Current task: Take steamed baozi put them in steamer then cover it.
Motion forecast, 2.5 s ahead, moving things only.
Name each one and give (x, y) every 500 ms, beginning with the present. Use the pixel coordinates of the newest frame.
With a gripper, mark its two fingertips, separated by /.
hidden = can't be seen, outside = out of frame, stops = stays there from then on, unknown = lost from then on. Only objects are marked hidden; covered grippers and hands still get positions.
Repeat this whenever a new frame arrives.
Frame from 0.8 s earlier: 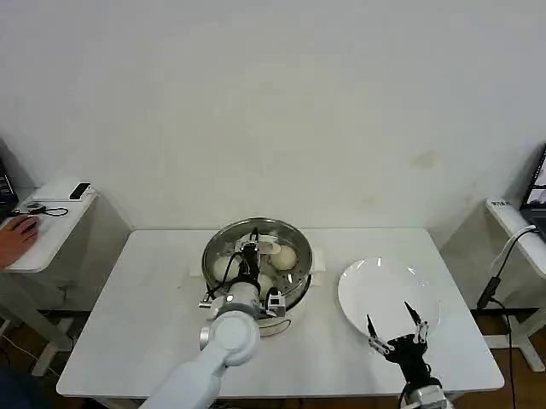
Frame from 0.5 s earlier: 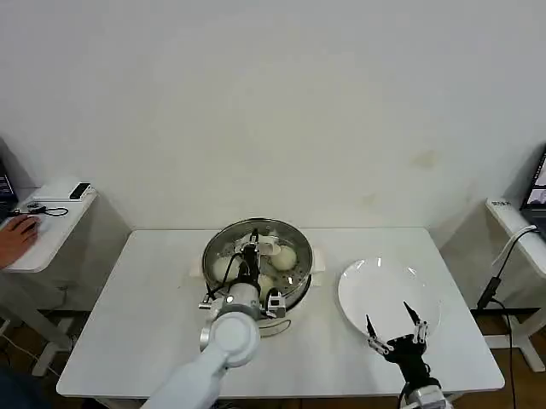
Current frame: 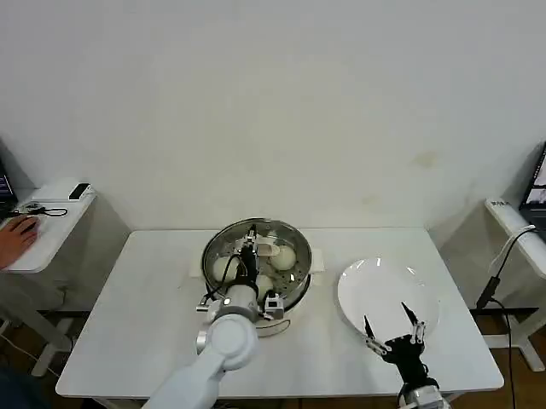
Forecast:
robot's left gripper: (259, 223)/(262, 246) (253, 231)/(257, 254) (218, 238)/(239, 259) (140, 287)/(177, 293) (120, 328)/(158, 328) (113, 340)/(152, 338)
robot's right gripper: (368, 312)/(399, 301) (365, 314)/(397, 304) (360, 320)/(391, 309) (351, 326)/(381, 315) (346, 332)/(376, 321) (341, 334)/(371, 324)

